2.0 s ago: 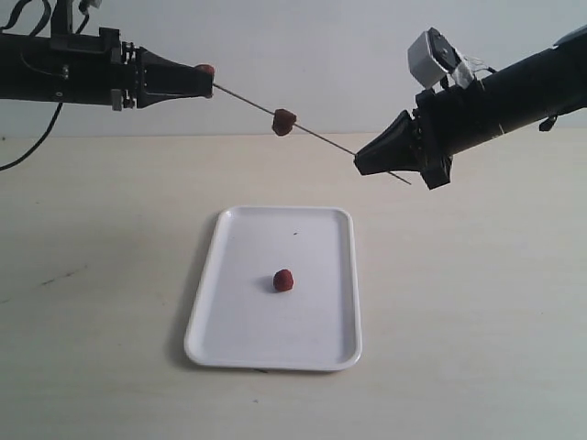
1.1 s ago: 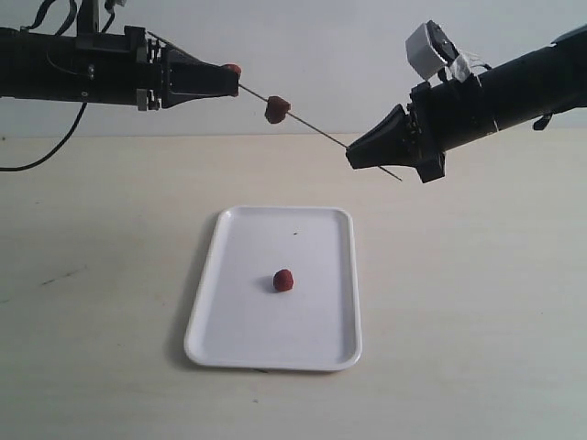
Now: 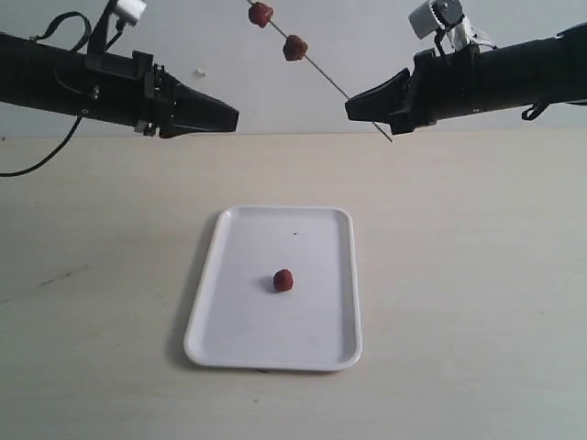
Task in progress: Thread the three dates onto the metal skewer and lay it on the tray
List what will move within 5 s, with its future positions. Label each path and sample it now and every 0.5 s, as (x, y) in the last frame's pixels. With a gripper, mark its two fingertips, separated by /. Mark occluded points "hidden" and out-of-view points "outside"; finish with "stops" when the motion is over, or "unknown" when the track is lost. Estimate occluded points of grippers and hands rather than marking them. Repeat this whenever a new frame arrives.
thin metal skewer: (295, 49) (332, 16) (331, 23) (331, 26) (331, 29) (331, 32) stops
dark brownish-red date: (294, 48) (331, 16) (331, 23) (331, 26) (330, 29) (330, 31) stops
red date: (260, 14) hidden hidden (297, 0) stops
robot's left gripper: (229, 113)/(240, 121) (234, 203)/(258, 228) (278, 210)/(283, 261) (262, 247)/(291, 285) (278, 254)/(303, 298) (284, 266)/(300, 313) (284, 270)/(296, 306) (275, 266)/(288, 300) (280, 266)/(292, 300) (283, 272)/(292, 294) (284, 274)/(291, 292)
robot's right gripper: (347, 109)/(348, 109) (372, 82)/(373, 82) (373, 88)/(374, 87) (373, 89)/(374, 88) stops

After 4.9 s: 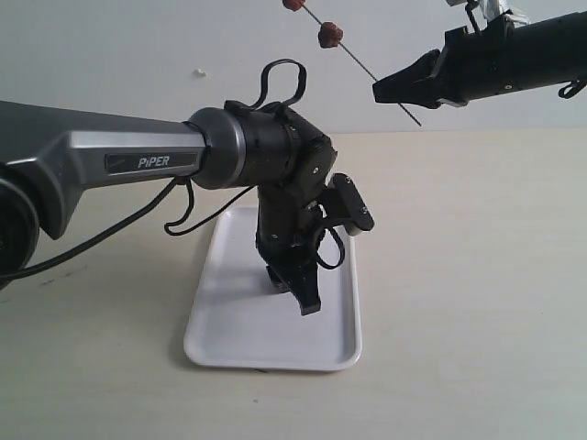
thin metal skewer: (331, 34) (334, 36) (346, 55) (339, 91) (331, 127) (325, 138) (320, 130) (317, 127) (313, 124) (301, 115) (295, 107)
dark brownish-red date: (330, 35) (333, 36) (343, 53) (335, 89) (327, 125) (321, 137) (316, 129) (315, 126) (311, 123) (299, 115) (294, 106)
red date: (293, 1) (296, 2) (311, 20) (301, 59) (292, 98) (285, 111) (281, 100) (280, 98) (275, 96) (265, 85) (261, 77)
red date: hidden hidden (259, 111) (248, 87) (237, 64) (231, 53) (231, 54) (233, 56) (235, 59) (235, 55) (245, 60)
robot's left gripper: (284, 273)/(291, 294) (272, 242)/(281, 257) (256, 111)/(271, 105) (235, 60)/(247, 47) (233, 58)/(245, 46) (226, 53)/(238, 42) (225, 53)/(238, 41) (228, 56)/(241, 44) (233, 61)/(246, 49) (235, 58)/(248, 47) (241, 61)/(255, 50)
robot's right gripper: (372, 93)/(373, 92) (374, 92)/(374, 92) (379, 105)/(380, 105) (367, 156)/(368, 156) (368, 180)/(368, 180) (363, 181)/(364, 181) (359, 174)/(360, 174) (359, 171)/(360, 171) (356, 165)/(356, 165) (338, 157)/(339, 157) (333, 150)/(334, 150)

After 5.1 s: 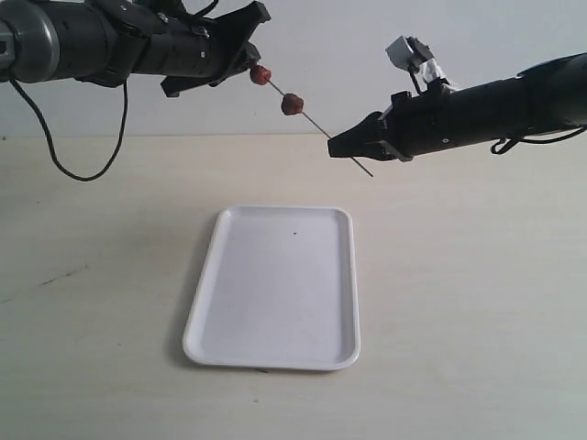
thin metal skewer: (294, 105) (292, 94) (292, 94) (303, 93) (336, 84) (342, 82) (334, 108) (326, 133) (303, 221) (299, 267) (297, 277)
dark brownish-red date: (293, 104) (290, 93) (289, 93) (300, 93) (333, 83) (338, 81) (330, 104) (322, 127) (300, 213) (297, 257) (295, 264)
red date: (260, 75) (277, 81) (276, 81) (287, 81) (320, 71) (324, 69) (319, 90) (313, 112) (296, 200) (295, 245) (294, 252)
red date: (247, 60) (266, 68) (266, 69) (277, 66) (310, 54) (313, 51) (309, 72) (305, 94) (291, 184) (292, 231) (289, 239)
robot's left gripper: (248, 63)/(262, 52) (266, 69)/(280, 59) (262, 73)/(286, 57) (259, 61)/(286, 46) (264, 93)/(288, 88) (281, 177)/(282, 177) (177, 97)/(178, 97) (131, 78)/(131, 78) (132, 81)/(133, 81) (133, 84)/(134, 84) (134, 86)/(135, 86)
robot's right gripper: (328, 149)/(329, 149) (323, 138)/(324, 138) (323, 138)/(324, 138) (332, 137)/(333, 137) (368, 128)/(369, 128) (387, 119)/(388, 119) (413, 123)/(414, 123) (344, 166)/(346, 166) (300, 277)/(301, 277) (298, 308)/(302, 309) (276, 302)/(318, 311)

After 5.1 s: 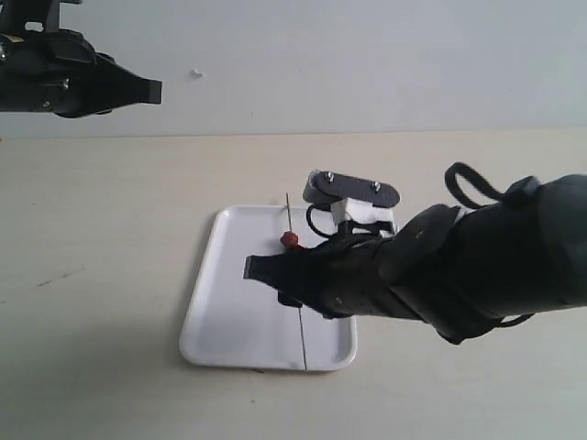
robot's left gripper: (134, 85)/(134, 85) (25, 52)/(26, 52) outside outside stops
robot's right gripper: (275, 282)/(318, 289) (351, 117)/(383, 110) (437, 145)/(449, 143) (437, 146)/(449, 144) (439, 143)/(452, 141) outside outside outside outside outside outside

